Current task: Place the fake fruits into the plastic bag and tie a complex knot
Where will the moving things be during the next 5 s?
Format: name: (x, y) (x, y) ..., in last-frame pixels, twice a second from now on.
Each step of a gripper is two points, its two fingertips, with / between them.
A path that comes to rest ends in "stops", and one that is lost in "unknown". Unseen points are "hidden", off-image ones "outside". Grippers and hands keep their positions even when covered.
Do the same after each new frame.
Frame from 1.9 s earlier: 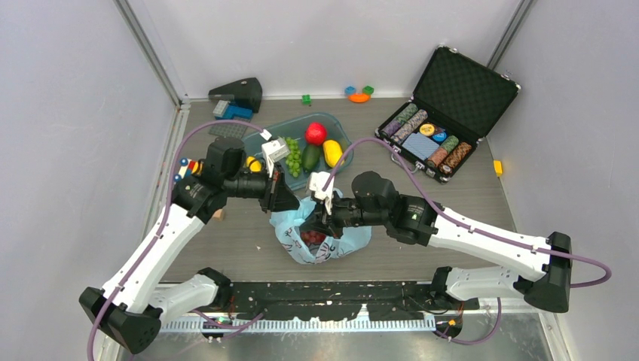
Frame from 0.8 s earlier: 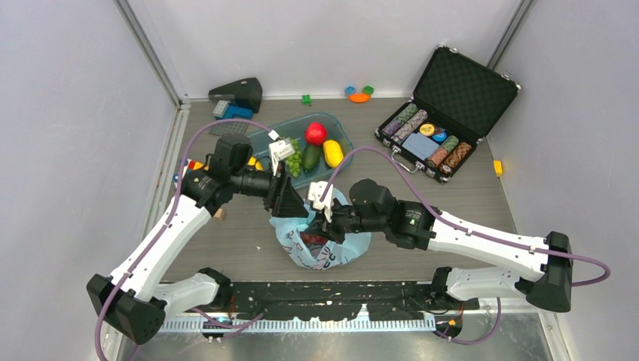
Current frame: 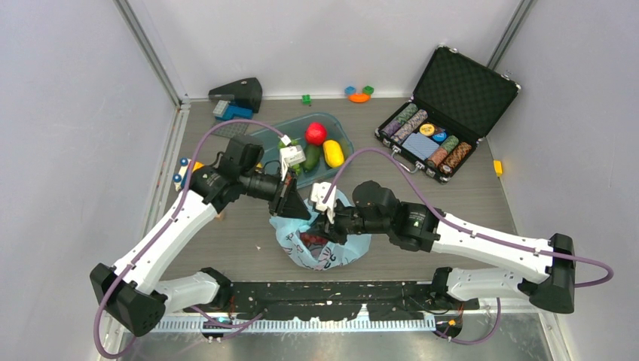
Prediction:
light blue plastic bag: (319, 231) (318, 223) (316, 221) (315, 221) (315, 221) (315, 222) (316, 223) (316, 224) (316, 222) (316, 216) (342, 190)
dark red fake grapes: (313, 238) (320, 234) (319, 226) (323, 218) (323, 215) (323, 213) (323, 214) (322, 214) (321, 211) (321, 205) hidden
robot's left gripper: (311, 216)/(311, 216) (311, 204)/(312, 205) (302, 200)/(302, 200) (310, 178)/(311, 179) (307, 176)/(308, 177) (309, 182)/(309, 183) (310, 190)/(311, 191) (309, 191)/(310, 191) (312, 201)/(312, 201) (297, 186)/(319, 218) (259, 171)/(287, 200)
robot's right gripper: (308, 231)/(309, 227) (322, 228)/(333, 194) (331, 198)/(355, 173) (334, 168)/(358, 163) (307, 168)/(320, 179) (302, 175)/(312, 191) (303, 178)/(311, 192) (299, 181)/(308, 196) (297, 184)/(301, 189) (307, 178)/(307, 178) (327, 159)/(327, 159)

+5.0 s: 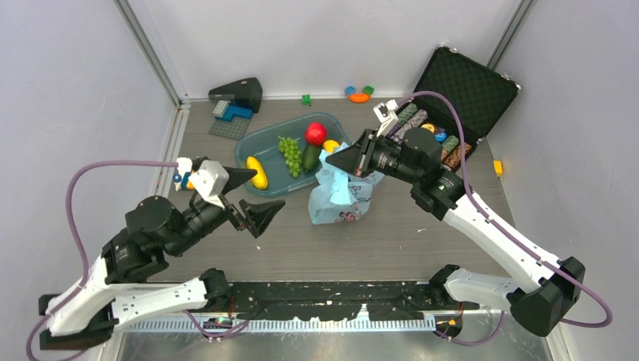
light blue plastic bag: (342, 189) (331, 219) (332, 221) (330, 218) (329, 217) (329, 217) (326, 214) stops
robot's left gripper: (260, 171)/(288, 199) (307, 184)/(323, 203) (320, 187)/(328, 199) (326, 188)/(330, 197) (325, 190)/(327, 193) (325, 189)/(325, 190) (321, 187)/(321, 187) (320, 187)/(321, 187) (320, 187)/(320, 187) (320, 188)/(320, 188) (311, 183)/(311, 184)
robot's right gripper: (327, 159)/(327, 159) (326, 181)/(326, 180) (324, 182)/(324, 181) (323, 181)/(323, 181) (324, 181)/(324, 180) (324, 181)/(324, 181) (334, 185)/(339, 179) (350, 201)/(356, 198) (344, 208)/(345, 211) (337, 208)/(337, 210) (334, 214)/(335, 214)

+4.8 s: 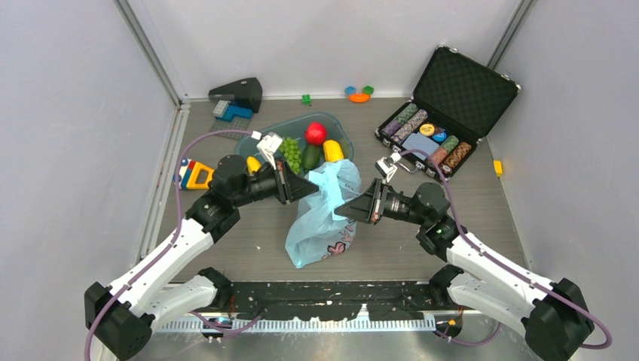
robot's left gripper: (316, 185)/(317, 186) (295, 184)/(296, 184) (281, 189)/(282, 189) (282, 193)/(293, 200) (282, 188)/(293, 192) (288, 185)/(297, 187) (295, 179)/(300, 179) (296, 187)/(299, 187) (297, 184)/(298, 184) (298, 185)/(298, 185) (293, 156)/(294, 156)
robot's right gripper: (335, 211)/(335, 211) (337, 224)/(337, 224) (345, 225)/(345, 225) (346, 228)/(346, 228) (345, 226)/(346, 226) (345, 225)/(345, 225) (344, 224)/(344, 224) (344, 224)/(344, 224) (344, 224)/(344, 224) (343, 224)/(344, 224) (346, 204)/(346, 204)

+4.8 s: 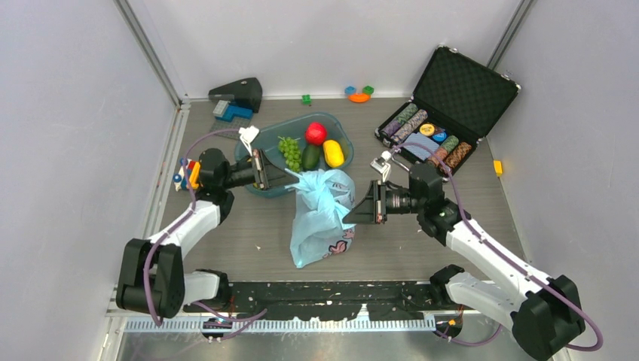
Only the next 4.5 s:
robot's left gripper: (298, 178)/(298, 178) (283, 171)/(283, 171) (270, 190)/(270, 190) (269, 197)/(269, 196) (267, 196)/(267, 196) (256, 186)/(275, 182) (238, 182)/(263, 178) (218, 174)/(247, 169) (188, 159)/(224, 157) (193, 170)/(228, 168)
robot's right gripper: (344, 219)/(344, 220) (356, 214)/(356, 214) (362, 223)/(363, 223) (368, 229)/(368, 229) (370, 230)/(370, 230) (364, 223)/(377, 222) (377, 205)/(401, 204) (412, 170)/(439, 177) (439, 148)/(472, 154) (436, 159)/(468, 164)

